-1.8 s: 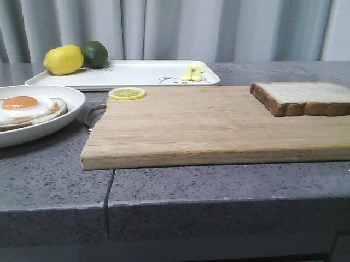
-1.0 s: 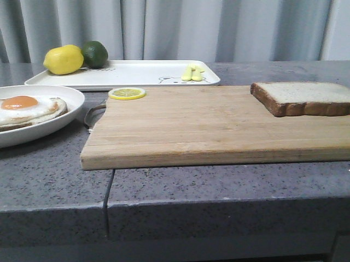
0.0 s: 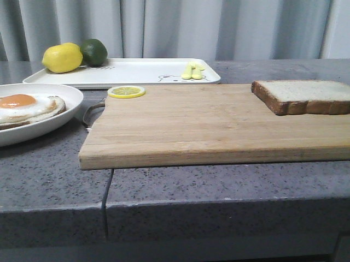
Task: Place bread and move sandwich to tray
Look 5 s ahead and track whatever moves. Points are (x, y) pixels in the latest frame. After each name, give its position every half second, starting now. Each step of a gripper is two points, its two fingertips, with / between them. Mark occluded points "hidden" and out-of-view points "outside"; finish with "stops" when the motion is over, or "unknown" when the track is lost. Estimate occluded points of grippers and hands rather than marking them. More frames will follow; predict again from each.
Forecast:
white bread slice: (306, 98) (306, 98) (306, 98) (306, 98) (306, 98) (303, 97) (239, 89) (136, 77) (33, 66) (14, 73) (16, 86)
right gripper: outside outside outside outside (330, 77)/(349, 102) (326, 86)/(349, 107) (266, 80)/(283, 98) (159, 67)/(175, 83) (53, 54)/(68, 68) (49, 38)/(60, 51) (72, 21)/(79, 33)

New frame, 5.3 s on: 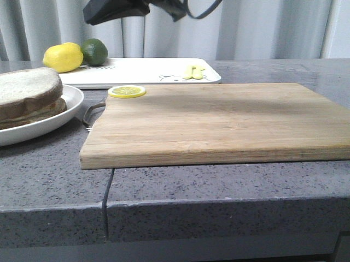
white bread slice: (17, 93) (17, 93) (17, 93) (17, 93) (18, 77) (51, 52) (109, 31) (140, 31) (135, 40) (134, 46) (135, 52)
round white plate: (14, 114) (14, 114) (14, 114) (13, 114) (12, 98) (43, 70) (101, 46) (132, 42) (126, 49) (125, 55) (126, 62)
toast with fried egg: (20, 112) (20, 112) (20, 112) (19, 112) (18, 96) (49, 68) (105, 45) (136, 42) (132, 49) (131, 55) (132, 61)
right gripper: (84, 12)/(88, 23) (80, 1)/(86, 5) (76, 0)/(82, 3) (74, 0)/(81, 3) outside outside outside outside outside outside outside
left gripper: outside outside outside outside outside outside (86, 37)/(81, 44) (91, 46)/(86, 51) (87, 51)/(83, 57) outside outside

